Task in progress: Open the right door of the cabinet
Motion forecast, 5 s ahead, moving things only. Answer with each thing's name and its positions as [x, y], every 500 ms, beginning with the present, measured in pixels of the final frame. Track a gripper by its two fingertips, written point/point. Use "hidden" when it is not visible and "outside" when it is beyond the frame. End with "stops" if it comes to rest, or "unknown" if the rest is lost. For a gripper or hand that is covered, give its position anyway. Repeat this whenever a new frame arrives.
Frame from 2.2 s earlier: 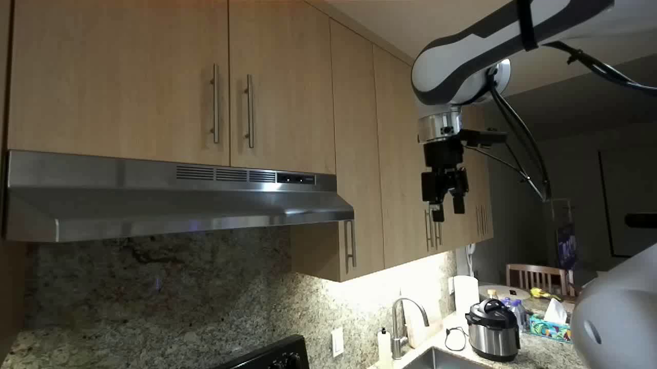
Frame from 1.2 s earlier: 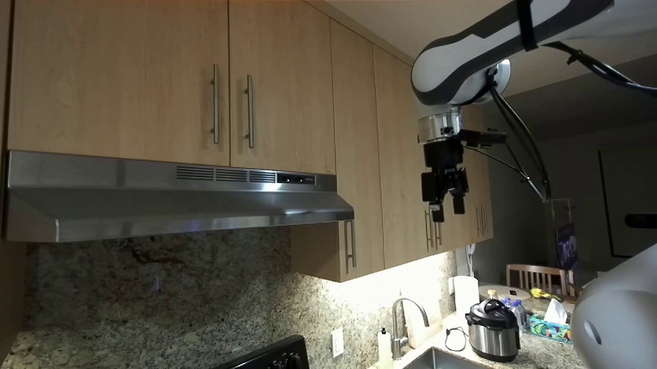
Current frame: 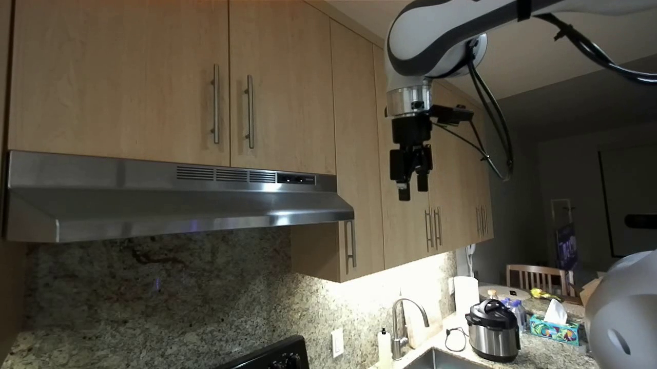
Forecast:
gripper: [423, 191]/[405, 200] [400, 174]/[382, 183] [401, 174]/[383, 183] [384, 172]/[361, 180] [353, 166]/[323, 174] [347, 168]/[317, 175] [332, 160]/[302, 168] [309, 140]/[276, 147] [282, 104]/[248, 103] [282, 106]/[248, 105] [274, 110]/[241, 112]

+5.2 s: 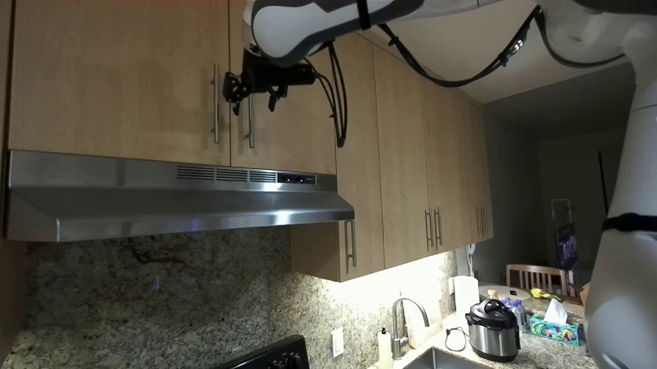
gripper: [270, 109]/[238, 112] [270, 107]/[239, 111] [268, 111]/[238, 117] [279, 113]/[250, 122] [280, 118]/[251, 126] [281, 111]/[252, 117] [283, 111]/[254, 116] [284, 111]/[255, 115] [286, 114]/[256, 114] [290, 114]/[259, 112] [294, 112]/[263, 110]

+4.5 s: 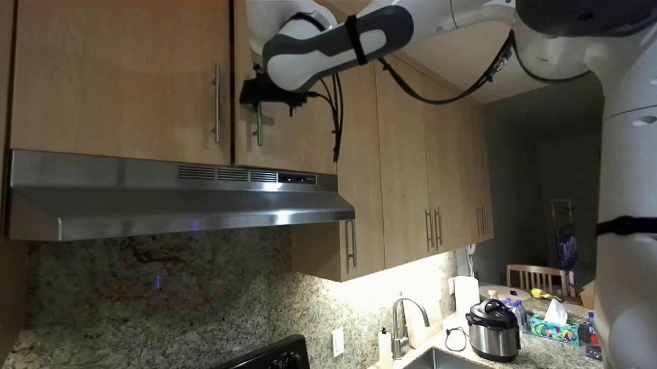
wooden cabinet door with metal handle: [284, 85] [287, 85] [289, 84] [292, 84] [298, 83] [303, 83] [309, 82] stops
gripper: [290, 113]/[259, 112] [295, 112]/[264, 110] [303, 106]/[271, 106] [309, 104]/[276, 103] [319, 101]/[286, 99] [332, 98]/[299, 95] [342, 99]/[309, 94] [341, 104]/[308, 96] [346, 103]/[313, 95] [349, 103]/[316, 94] [343, 104]/[310, 96]

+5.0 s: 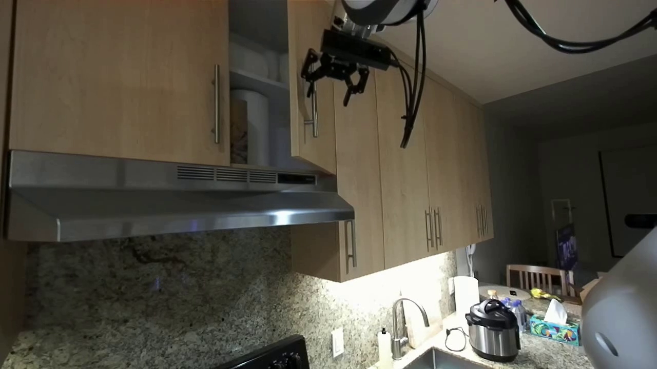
wooden cabinet door with metal handle: [311, 82] [311, 82] [313, 81] [320, 80] [329, 80] [336, 79] [343, 79] [348, 79] [355, 80] [360, 80] [363, 80]
gripper: [343, 104]/[310, 96] [343, 107]/[310, 98] [346, 106]/[314, 99] [359, 105]/[327, 99] [370, 106]/[339, 99] [379, 106]/[350, 99] [388, 106]/[362, 99] [394, 107]/[371, 100] [403, 109]/[383, 101] [408, 111]/[391, 102] [412, 112]/[396, 103]

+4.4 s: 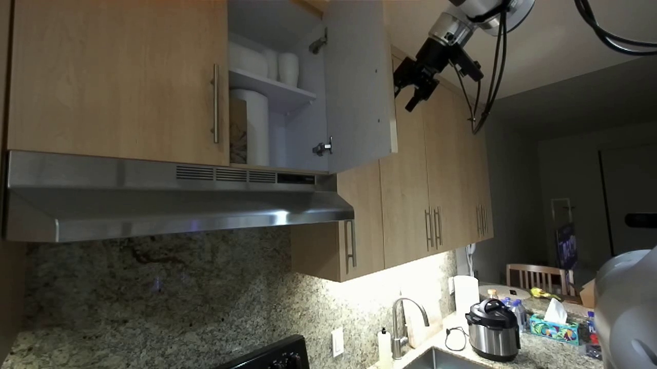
wooden cabinet door with metal handle: [359, 80] [362, 80] [365, 81] [366, 81] [365, 81] [365, 81] [365, 81] [365, 81] [367, 81] [368, 81] [373, 82]
gripper: [407, 111]/[390, 102] [411, 112]/[395, 103] [416, 113]/[400, 103] [450, 102]/[438, 92] [457, 87]/[449, 75] [446, 65]/[440, 55] [415, 43]/[407, 36] [376, 30]/[353, 25] [382, 37]/[353, 36] [391, 44]/[361, 46] [404, 51]/[374, 57]

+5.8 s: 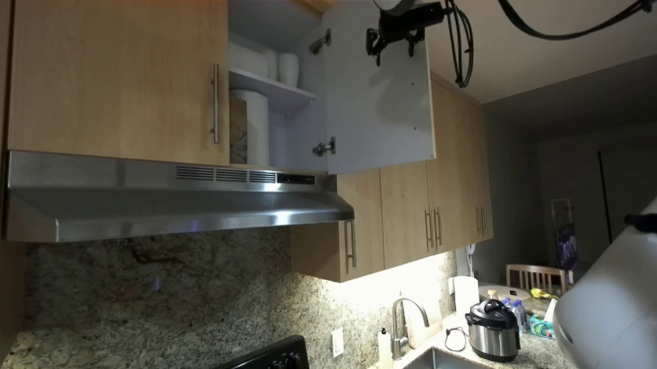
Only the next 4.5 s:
gripper: [409, 55]/[379, 63] [389, 34]/[358, 40] [368, 37]/[336, 37] [371, 88]/[341, 85] [393, 130]/[366, 130] [414, 146]/[392, 146] [424, 149]/[405, 151] [424, 149]/[405, 151] [417, 170]/[396, 169] [412, 202]/[389, 200]

